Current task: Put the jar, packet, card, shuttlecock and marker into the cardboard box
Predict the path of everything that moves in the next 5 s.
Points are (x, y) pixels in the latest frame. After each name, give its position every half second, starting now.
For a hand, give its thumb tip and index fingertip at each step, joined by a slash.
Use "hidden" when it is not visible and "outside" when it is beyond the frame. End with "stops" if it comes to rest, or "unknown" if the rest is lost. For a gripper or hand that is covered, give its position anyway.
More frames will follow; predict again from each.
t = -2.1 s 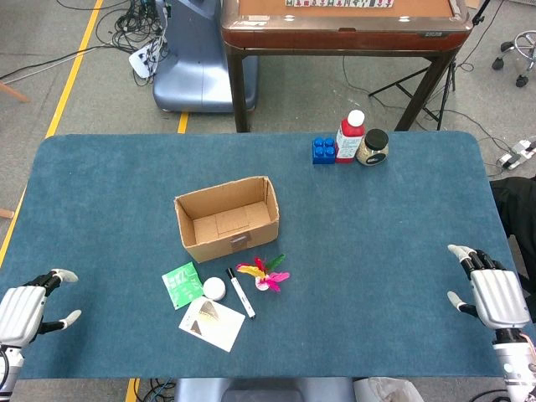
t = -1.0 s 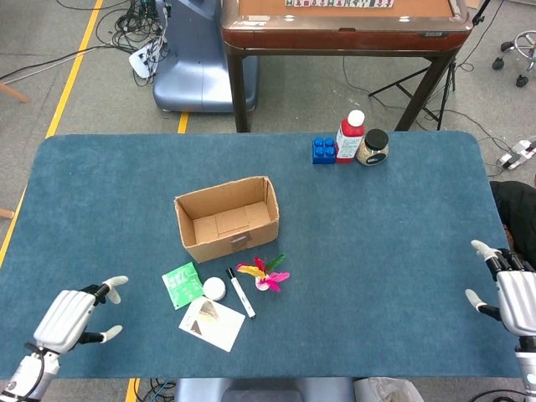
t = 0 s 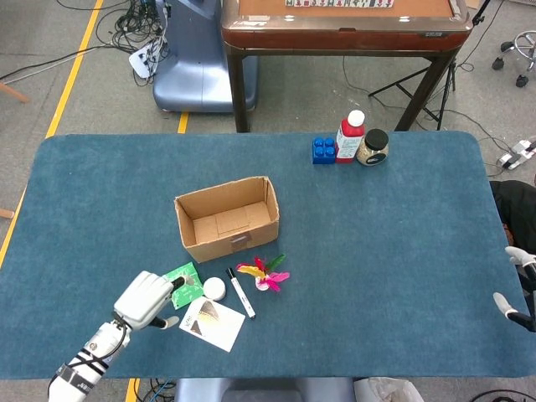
small white jar: (214, 289) (214, 289) (214, 289) (214, 289) (214, 289) (214, 290) (212, 294) (211, 294) (209, 296) (210, 298) (191, 271)
left robot hand: (178, 319)/(193, 282) (197, 317)/(215, 285) (204, 314)/(224, 287) (207, 312)/(230, 283) (205, 309)/(229, 280) (203, 307)/(224, 280) (205, 309)/(224, 284) (206, 308)/(223, 283) (206, 309)/(220, 286) (205, 311)/(219, 288) (186, 285)/(200, 258)
right robot hand: (495, 294)/(506, 249) (511, 297)/(526, 251) (518, 300)/(534, 255) (527, 299)/(534, 255) stops

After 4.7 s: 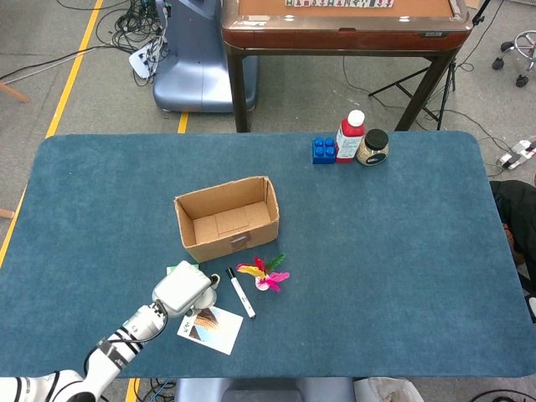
small white jar: (205, 297) (181, 253) (197, 225) (227, 227) (244, 219) (237, 215) (240, 217) stops
left robot hand: (199, 311)/(214, 286) (177, 267)/(190, 240) (194, 240)/(205, 212) (204, 227)/(226, 178) (196, 249)/(215, 204) (166, 286)/(182, 254) (165, 319)/(184, 289) (175, 326)/(197, 298) (177, 313)/(193, 281) (177, 307)/(189, 272) (177, 307)/(189, 266)

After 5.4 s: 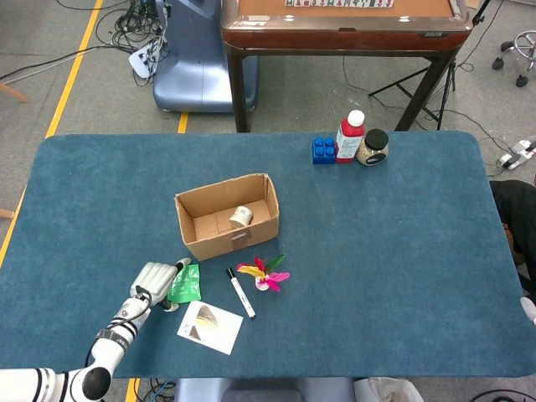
green packet: (183, 284) (183, 285) (182, 285) (181, 287) (181, 289) (177, 293) (166, 299) (140, 286) (127, 260) (153, 226) (191, 212)
left robot hand: (178, 307)/(189, 261) (177, 307)/(188, 264) (177, 307)/(187, 265) (177, 307)/(187, 267) (177, 307)/(187, 272) (174, 308)/(180, 281) (164, 308)/(162, 294) (137, 296)/(134, 282) (125, 272)/(120, 256) (150, 238)/(148, 221) (189, 225)/(191, 200)

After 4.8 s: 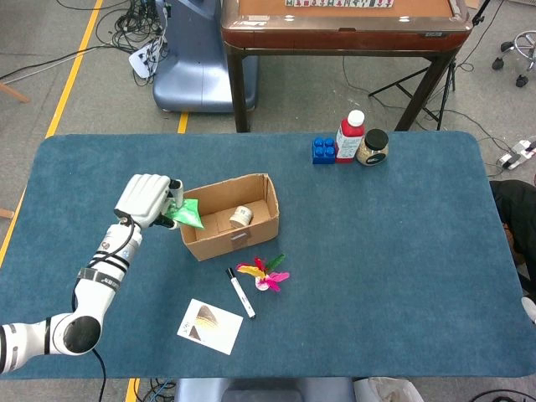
green packet: (183, 212) (204, 213) (210, 219) (205, 217) (212, 224) (217, 228) stops
left robot hand: (179, 223)/(179, 206) (203, 228)/(208, 191) (210, 235)/(217, 190) (209, 235)/(217, 184) (206, 239)/(216, 184) (200, 259)/(215, 201) (192, 286)/(213, 232) (177, 319)/(200, 272) (160, 344)/(178, 307) (160, 351)/(173, 317) (164, 359)/(177, 327)

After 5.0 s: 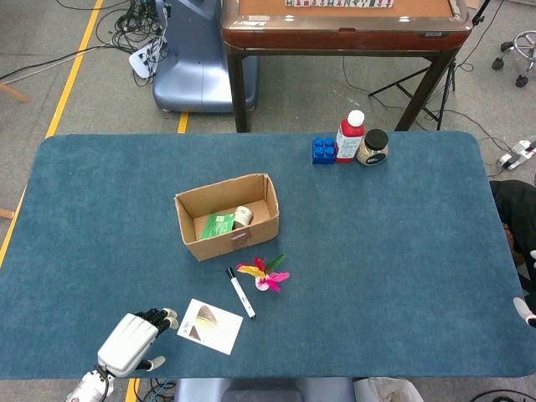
left robot hand: (164, 359)/(177, 327) (173, 360)/(186, 327) (179, 356)/(192, 323) (185, 350)/(197, 319) (189, 348)/(200, 318) (192, 345)/(201, 318) (193, 344)/(199, 321) (193, 344)/(201, 320) (193, 344)/(206, 308) (192, 346)/(208, 305) (192, 346)/(210, 306)

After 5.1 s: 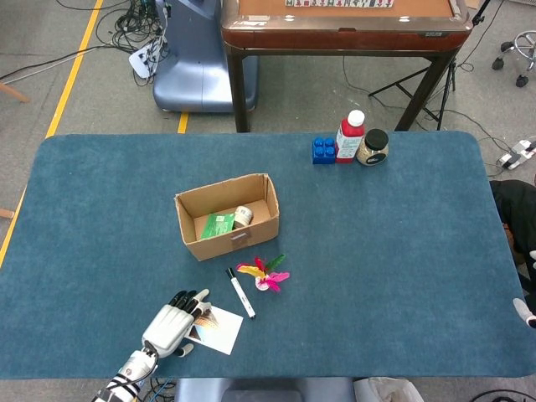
white picture card: (210, 327) (210, 327) (212, 325) (214, 322) (217, 320) (219, 318) (221, 314) (223, 315) (226, 314) (227, 318) (224, 328)
left robot hand: (193, 346)/(210, 306) (196, 343)/(213, 305) (198, 341)/(212, 312) (201, 337)/(211, 316) (203, 333)/(210, 320) (206, 330)/(211, 320) (209, 322)/(212, 317) (213, 321)/(215, 318) (217, 319)/(218, 316) stops

